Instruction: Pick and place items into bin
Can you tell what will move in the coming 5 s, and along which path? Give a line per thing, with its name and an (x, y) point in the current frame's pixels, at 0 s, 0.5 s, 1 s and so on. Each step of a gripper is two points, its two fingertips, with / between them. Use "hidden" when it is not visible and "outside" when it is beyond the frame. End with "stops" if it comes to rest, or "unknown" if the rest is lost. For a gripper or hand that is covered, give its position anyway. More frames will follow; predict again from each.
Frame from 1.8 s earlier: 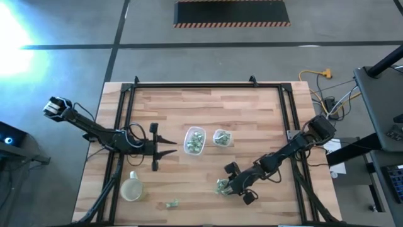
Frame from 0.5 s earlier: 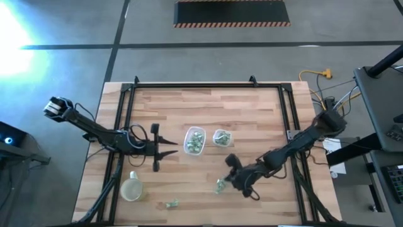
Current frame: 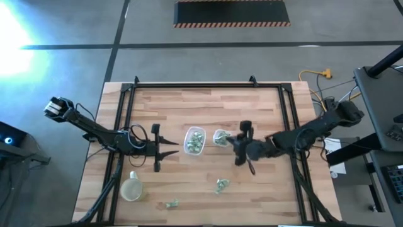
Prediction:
robot's left gripper: (179, 144)/(179, 150) (179, 144)/(179, 149) (179, 144)/(179, 149) (179, 144)/(179, 150) (179, 144)/(179, 150) (179, 144)/(179, 150) (177, 160)/(176, 165) (183, 168)/(181, 173) (187, 180)/(185, 185) (182, 201)/(180, 206) (176, 203)/(175, 208)
robot's right gripper: (227, 138)/(227, 138) (223, 136)/(223, 136) (222, 138)/(222, 138) (222, 140)/(222, 140) (222, 138)/(222, 134) (226, 141)/(227, 136) (234, 147)/(234, 143) stops

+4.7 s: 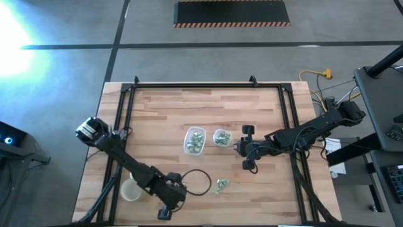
robot's left gripper: (179, 201)/(178, 206) (175, 202)/(174, 207) (174, 203)/(173, 208) (173, 200)/(172, 205) (173, 199)/(172, 203) (172, 201)/(172, 201) (189, 181)/(189, 181) (195, 144)/(195, 144) (194, 137)/(194, 137) (194, 135)/(193, 138) (198, 133)/(197, 140)

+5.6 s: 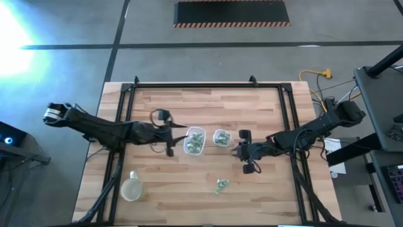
silver bolt: (222, 182) (222, 182) (222, 182) (222, 182) (221, 182) (220, 181) (220, 180) (220, 179) (220, 179) (221, 160) (222, 141)
robot's left gripper: (187, 127)/(188, 134) (181, 131)/(181, 139) stops
robot's right gripper: (231, 154)/(231, 151) (226, 179)/(225, 176) (220, 183)/(219, 180) (221, 182)/(220, 180) (221, 182)/(219, 180) (222, 183)/(221, 181) (221, 179)/(220, 176) (221, 177)/(220, 175) (221, 177)/(221, 177) (219, 168)/(219, 168) (222, 137)/(222, 137)

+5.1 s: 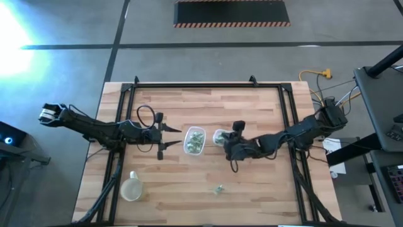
silver bolt: (219, 189) (219, 189) (219, 189) (219, 189) (219, 189) (219, 189) (219, 189) (219, 189) (218, 189) (217, 185) (217, 179)
robot's right gripper: (223, 134)/(223, 134) (221, 135)/(221, 135) (221, 135)/(221, 135) (221, 136)/(221, 136) (220, 139)/(220, 136) (219, 145)/(219, 141) (220, 176)/(219, 173) (217, 187)/(215, 184) (216, 193)/(213, 189) (217, 191)/(216, 190) (216, 183)/(216, 183)

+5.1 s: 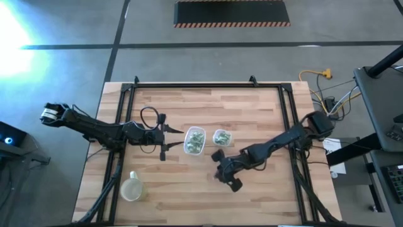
silver bolt: (217, 177) (216, 147) (218, 139) stops
robot's left gripper: (184, 133)/(184, 140) (184, 133)/(184, 140) (184, 133)/(184, 140) (184, 133)/(184, 140) (184, 132)/(184, 140) (183, 127)/(184, 135) (180, 125)/(181, 133) (170, 118)/(172, 126) (169, 120)/(170, 127) (168, 121)/(169, 129) (165, 122)/(167, 129)
robot's right gripper: (215, 178)/(215, 178) (216, 141)/(216, 141) (219, 137)/(219, 137) (223, 136)/(224, 131) (226, 138)/(227, 133) (239, 137)/(240, 133) (255, 134)/(256, 129) (260, 137)/(260, 133) (256, 132)/(256, 129) (254, 136)/(253, 133) (254, 137)/(254, 134)

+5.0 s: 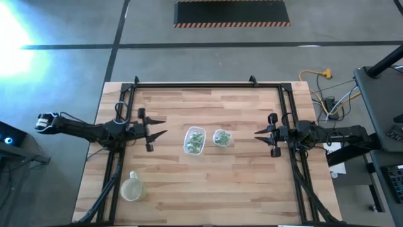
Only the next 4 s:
robot's left gripper: (165, 122)/(167, 129) (158, 128)/(158, 135) (157, 127)/(158, 135) (159, 130)/(160, 137) (160, 129)/(161, 136) (159, 124)/(160, 131) stops

